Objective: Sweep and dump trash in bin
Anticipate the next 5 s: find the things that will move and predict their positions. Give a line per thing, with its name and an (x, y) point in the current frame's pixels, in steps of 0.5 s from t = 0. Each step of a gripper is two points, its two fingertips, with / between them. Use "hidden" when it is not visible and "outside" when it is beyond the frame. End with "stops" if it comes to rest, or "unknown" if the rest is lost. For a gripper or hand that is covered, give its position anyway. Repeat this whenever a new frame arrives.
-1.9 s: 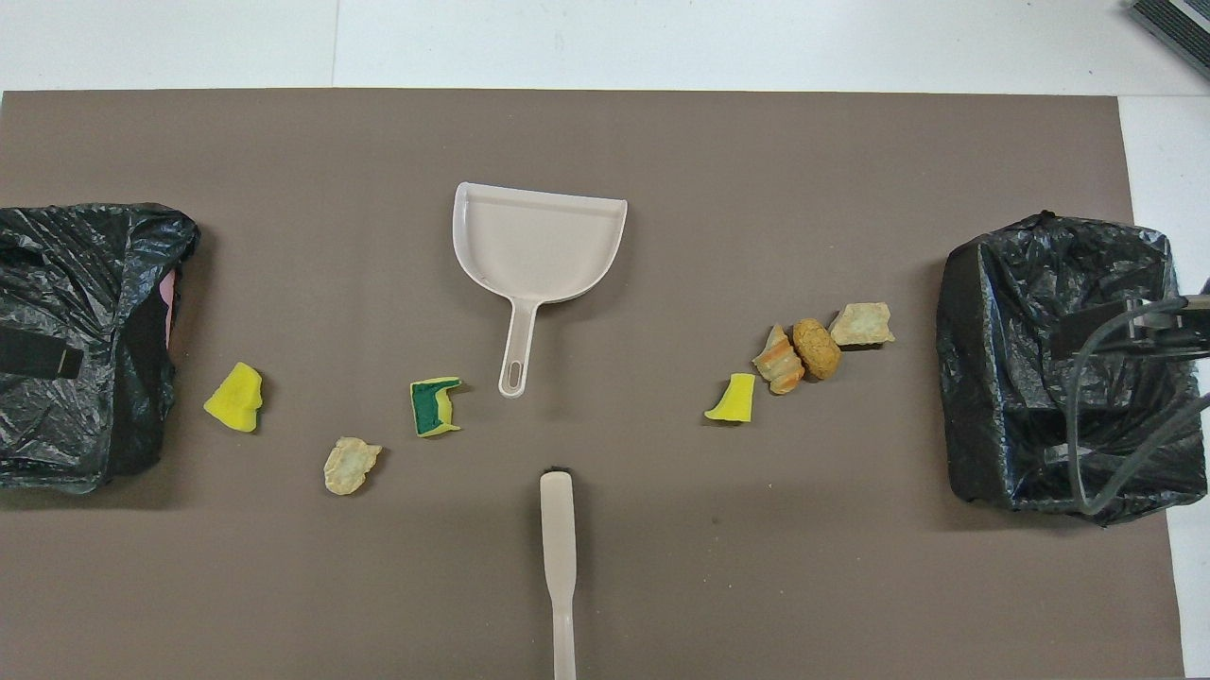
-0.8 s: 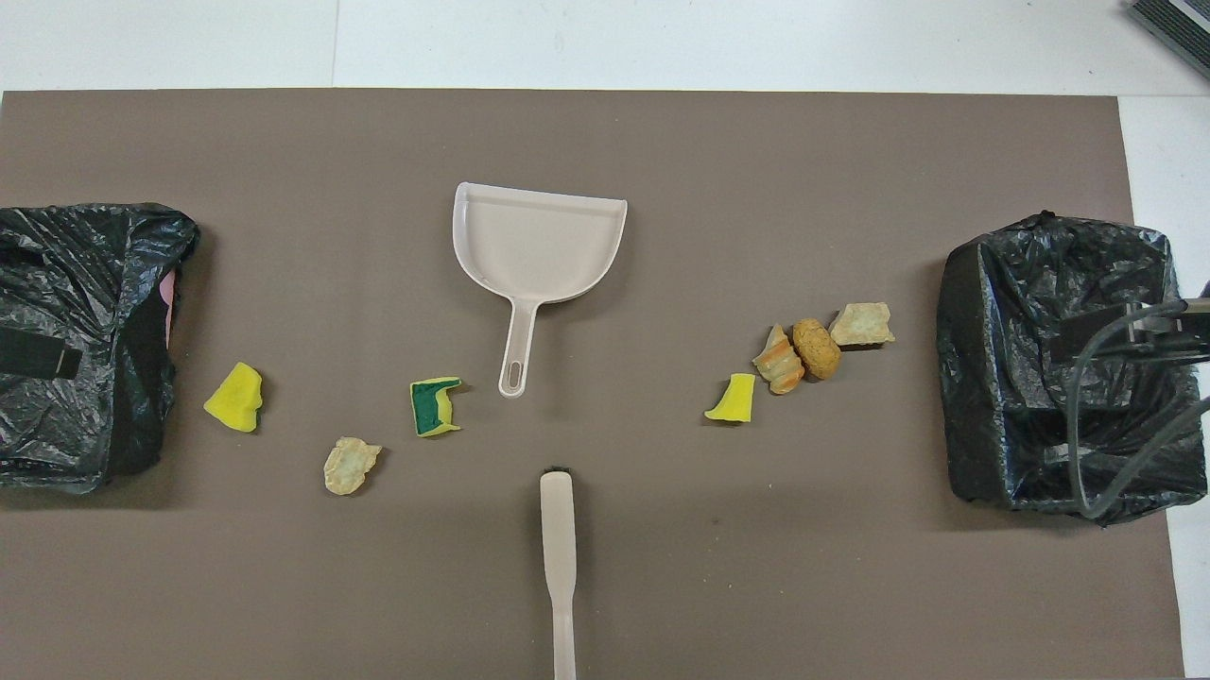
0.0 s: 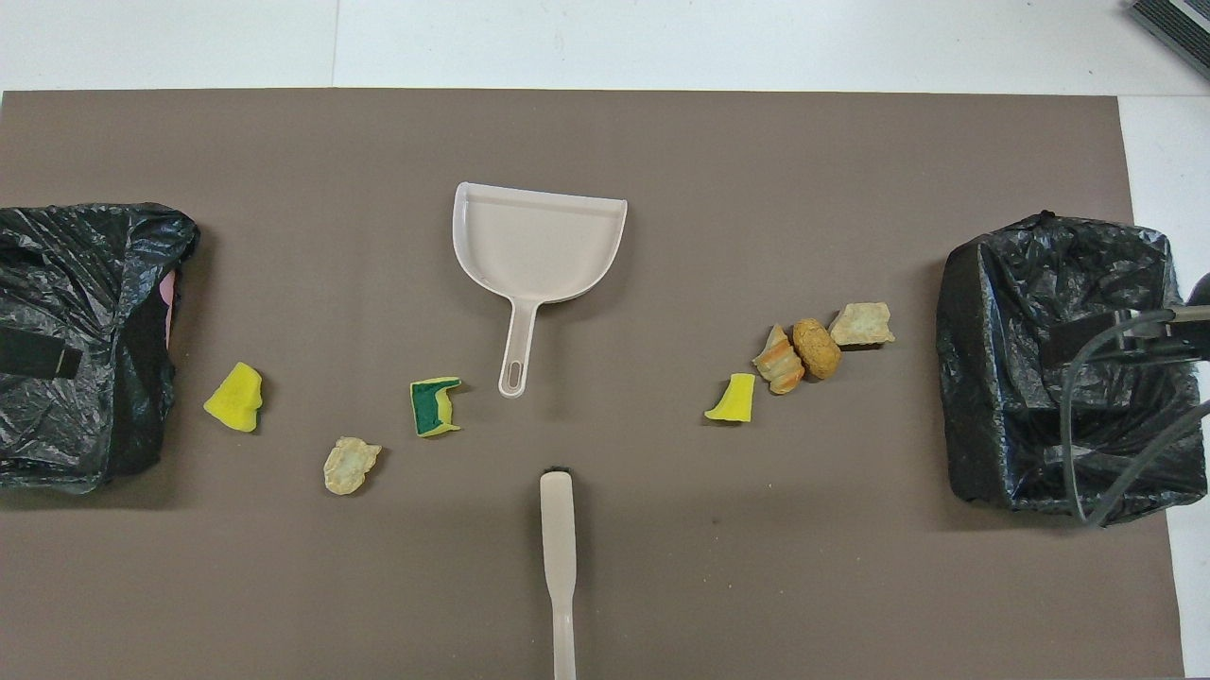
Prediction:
robot's left gripper: (62, 362)/outside (62, 362)/outside (62, 362)/outside (62, 362)/outside (74, 363)/outside (247, 442)/(134, 422) (448, 569)/(353, 559) (509, 612)/(423, 601) (559, 647)/(480, 637) (591, 649)/(516, 643) (594, 653)/(520, 650)
robot's right gripper: (1157, 351)/(1050, 353) (1151, 355)/(1045, 358) (1149, 359)/(1043, 362) (1162, 360)/(1054, 361) (1108, 337)/(1006, 346) (978, 329)/(889, 337) (838, 328)/(756, 334) (695, 330)/(615, 325) (585, 331)/(510, 317) (558, 342)/(488, 332) (539, 352)/(498, 351)

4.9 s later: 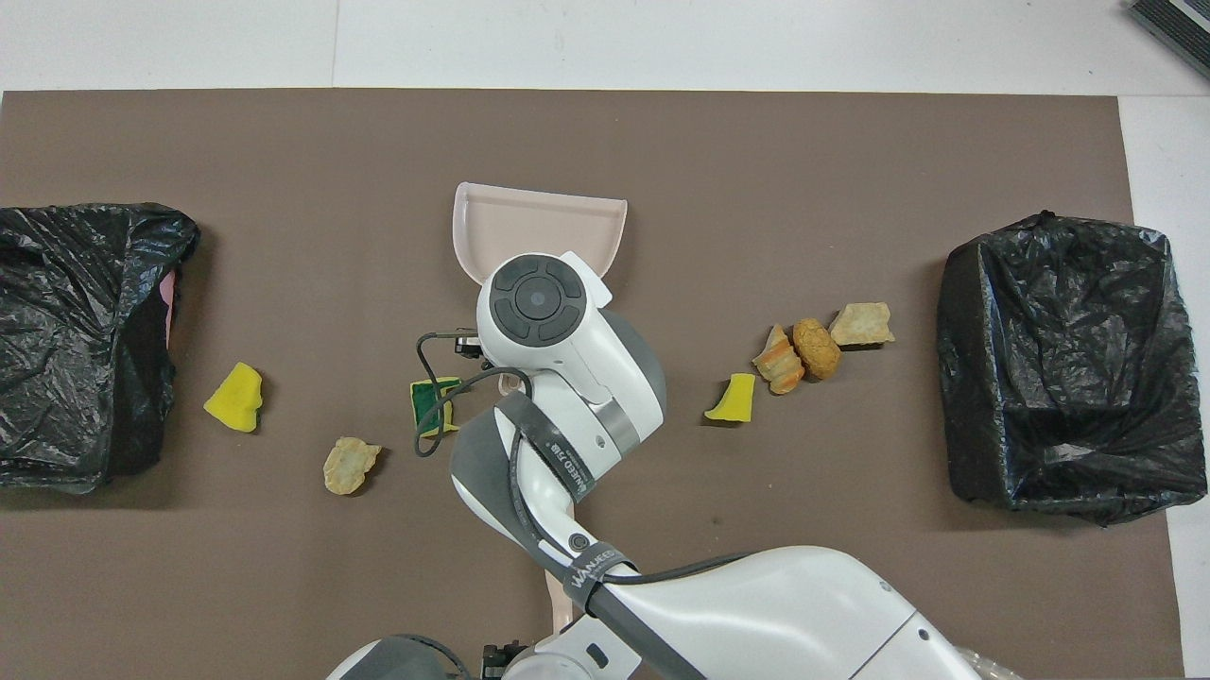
beige dustpan: (537, 261) (537, 240) (565, 228) (597, 240) (636, 318) (648, 354) (656, 388) (659, 407) (655, 408) (646, 403) (615, 402)
beige hand brush: (560, 574) (558, 571) (486, 539) (400, 500) (279, 450) (188, 434) (183, 451) (225, 459) (315, 459) (412, 465) (483, 494)
yellow sponge piece: (234, 399) (234, 399) (234, 399) (234, 399) (234, 399) (234, 399) (234, 399) (268, 388) (356, 381) (457, 389) (536, 448)
green and yellow sponge piece: (435, 406) (435, 406) (435, 406) (435, 406) (435, 406) (435, 406) (435, 406) (435, 406) (447, 407) (503, 420) (590, 445)
piece of bread: (350, 465) (350, 465) (350, 465) (350, 465) (350, 465) (350, 465) (350, 465) (350, 465) (374, 470) hidden (401, 472)
robot's left gripper: (594, 653)/(520, 648) (575, 655)/(544, 654) (531, 661)/(510, 663) (420, 560)/(398, 566) (308, 511)/(285, 517) (204, 492)/(179, 499) (205, 510)/(181, 517) (224, 517)/(200, 521) (323, 522)/(301, 522) (418, 526)/(398, 524) (480, 555)/(460, 551)
robot's right gripper: (540, 354)/(492, 352) (546, 330)/(522, 329) (582, 300)/(557, 304) (680, 316)/(659, 330) (735, 370)/(720, 390) (764, 367)/(757, 391) (763, 381)/(761, 406) (763, 392)/(764, 417) (760, 386)/(761, 411) (754, 381)/(755, 406) (718, 379)/(720, 403)

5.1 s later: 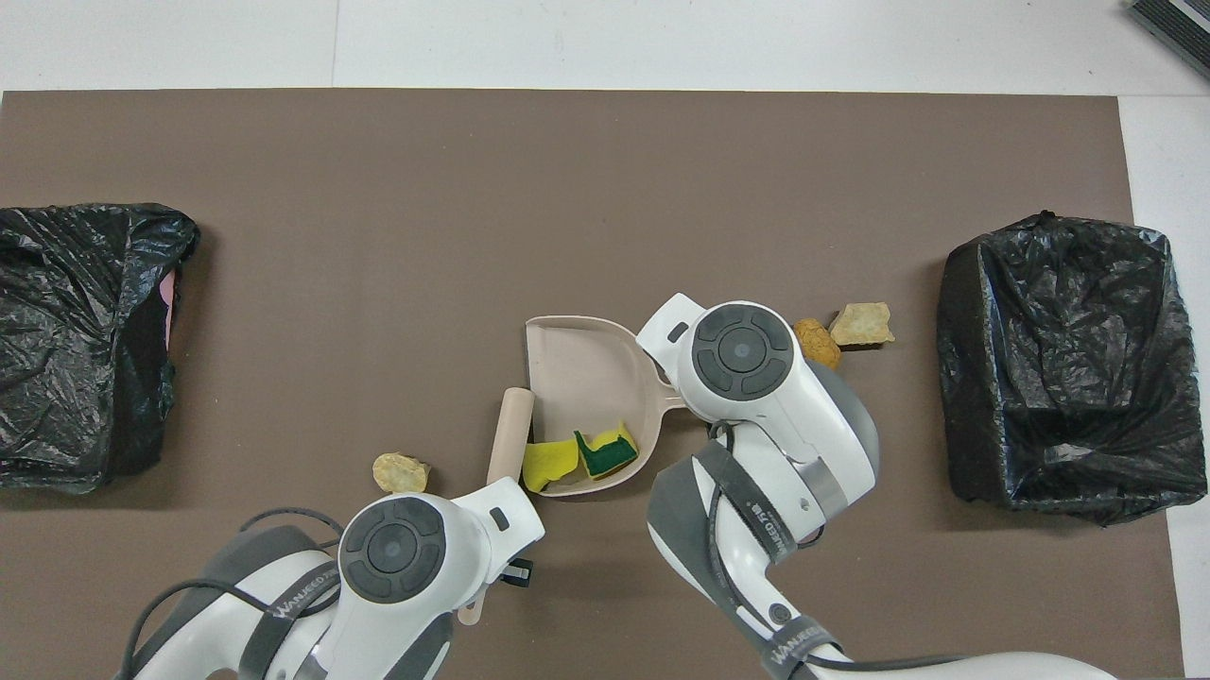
beige dustpan: (609, 402) (615, 395) (626, 395) (644, 407) (649, 415) (638, 417) (613, 415) (602, 414) (622, 410) (647, 415) (646, 422)
beige hand brush: (495, 501) (471, 509) (421, 527) (337, 543) (312, 562) (349, 527) (447, 500) (500, 487) (515, 479) (521, 471) (504, 472)
yellow sponge piece: (550, 461) (571, 440) (594, 431) (612, 444) (618, 451) (607, 453) (582, 452) (570, 450) (592, 447) (622, 452) (622, 458)
green and yellow sponge piece: (607, 450) (620, 409) (637, 389) (657, 402) (660, 409) (647, 410) (621, 410) (610, 409) (632, 405) (658, 408) (654, 416)
piece of bread: (401, 472) hidden hidden hidden hidden hidden (512, 442) hidden (548, 433) stops
robot's left gripper: (493, 562)/(473, 558) (515, 564)/(494, 562) (438, 599)/(416, 606) (371, 595)/(349, 607) (341, 625)/(319, 638) (378, 568)/(358, 579) (485, 540)/(466, 547) (525, 547)/(505, 550) (532, 544)/(512, 546) (541, 531)/(521, 533) (526, 530)/(506, 532)
robot's right gripper: (710, 381)/(711, 405) (707, 380)/(708, 403) (740, 364)/(742, 388) (752, 381)/(755, 404) (760, 388)/(763, 412) (738, 390)/(741, 413) (718, 390)/(720, 413) (708, 390)/(711, 413) (730, 387)/(732, 410) (755, 379)/(759, 403) (753, 381)/(758, 405)

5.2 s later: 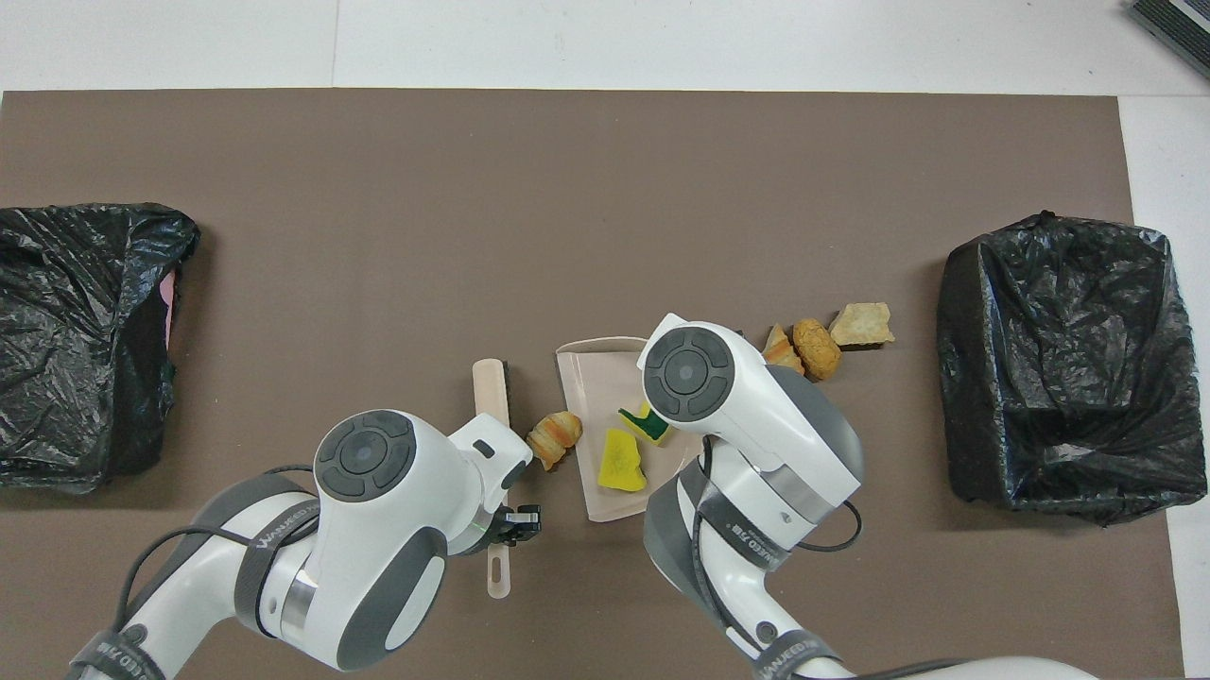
beige dustpan: (643, 425) (622, 429) (619, 419) (654, 389) (707, 352) (831, 310) (971, 324) (1098, 330) (1166, 326) (1178, 339) (1182, 344)
beige hand brush: (493, 472) (512, 483) (528, 463) (519, 491) (504, 547) (536, 598) (544, 612) (546, 616) (546, 604) (546, 589) (546, 589)
yellow sponge piece: (620, 461) (599, 466) (597, 459) (635, 434) (691, 403) (804, 366) (948, 380) (1082, 386) (1150, 382) (1152, 397) (1161, 402)
green and yellow sponge piece: (650, 419) (630, 423) (625, 415) (662, 385) (718, 345) (830, 302) (967, 314) (1101, 319) (1178, 320) (1187, 338) (1188, 339)
piece of bread: (552, 438) (552, 440) (569, 425) (602, 396) (649, 365) (753, 326) (893, 341) (1025, 346) (1095, 341) (1056, 364) (1023, 378)
robot's left gripper: (510, 534)/(490, 536) (528, 551)/(508, 552) (554, 519)/(534, 522) (524, 546)/(503, 551) (518, 609)/(496, 613) outside outside outside (565, 670)/(538, 672) (553, 492)/(477, 494) (433, 380)/(348, 380)
robot's right gripper: (748, 382)/(754, 406) (727, 387)/(732, 411) (726, 385)/(731, 409) (743, 355)/(745, 380) (829, 310)/(836, 336) (959, 262)/(966, 290) (1111, 269)/(1121, 297) outside outside outside outside

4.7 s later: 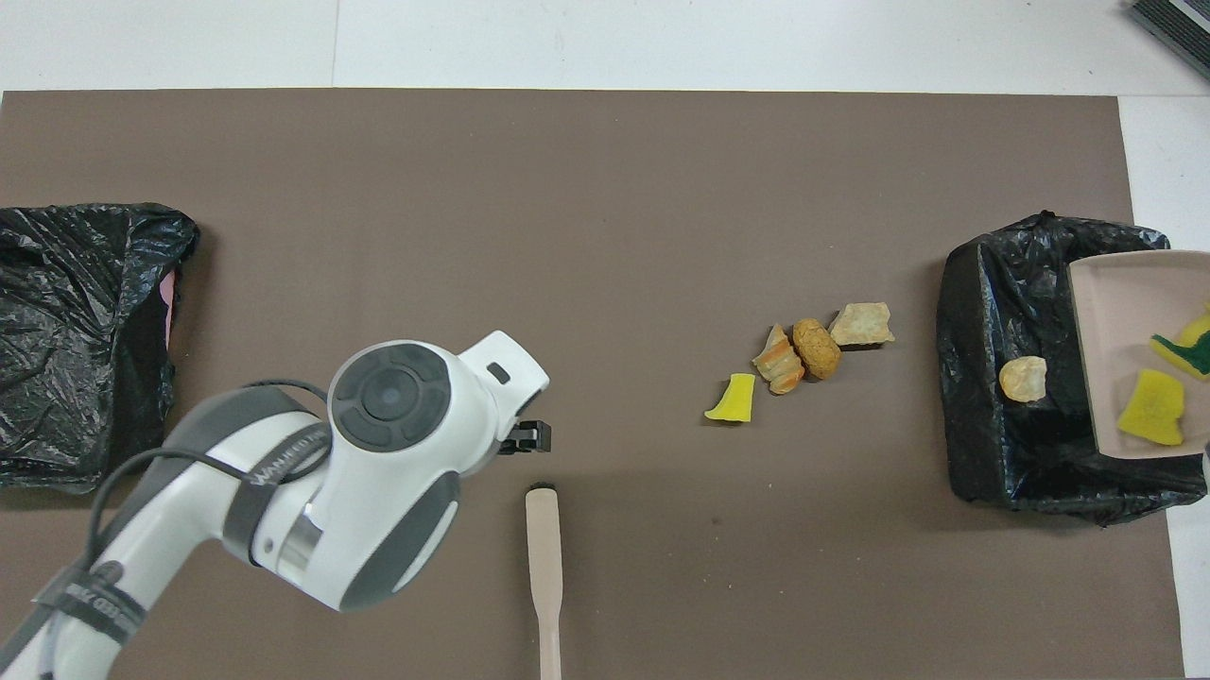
beige dustpan: (1180, 348) (1183, 342) (1184, 345) (1185, 347) (1191, 351) (1150, 353) (1072, 345) (988, 330) (886, 319) (734, 327) (610, 329)
yellow sponge piece: (1153, 406) (1164, 401) (1114, 416) (1062, 432) (1080, 443) (1081, 444) (1081, 444) hidden hidden (1081, 444) (1081, 444)
green and yellow sponge piece: (1189, 346) (1187, 336) hidden hidden (1097, 353) hidden hidden hidden (1097, 359) stops
robot's left gripper: (525, 443)/(447, 444) (383, 368)/(293, 366) (239, 334)/(136, 336) (144, 323)/(28, 320) (120, 321)/(1, 318) (116, 321)/outside (102, 325)/outside stops
robot's right gripper: outside outside outside outside outside outside outside (1133, 401)/(1115, 426) (978, 440)/(951, 455) (785, 457)/(755, 462) (626, 442)/(600, 444)

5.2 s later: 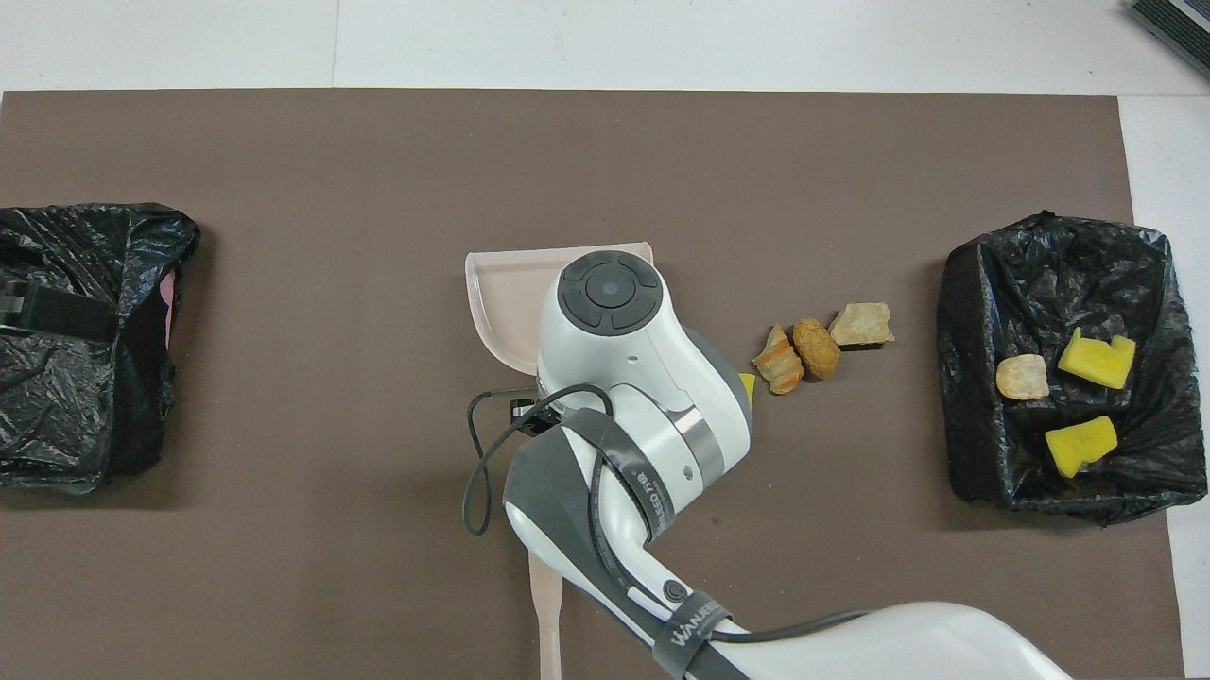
beige dustpan: (563, 325) (550, 316) (550, 315) (550, 315) (550, 315) (550, 315) (550, 315) (550, 315) (550, 315) (550, 312) (548, 304)
beige hand brush: (546, 589) (546, 589) (546, 589) (546, 589) (546, 589) (546, 589) (546, 589) (548, 589) (553, 584) (573, 567) (611, 540)
robot's left gripper: (101, 326)/outside (101, 326)/outside (103, 327)/outside (104, 331)/outside (211, 295)/(100, 275) (389, 300)/(298, 279) (505, 355)/(428, 334) (569, 382)/(498, 366) (585, 384)/(517, 373) (558, 374)/(533, 371) (539, 359)/(515, 355)
robot's right gripper: (582, 432)/(557, 433) (572, 417)/(543, 418) (604, 421)/(531, 426) (614, 476)/(536, 483) (625, 574)/(544, 575) (615, 655)/(537, 655) (601, 662)/(528, 664) (589, 661)/(536, 665) (562, 650)/(542, 652) (585, 636)/(564, 636) (632, 609)/(610, 607)

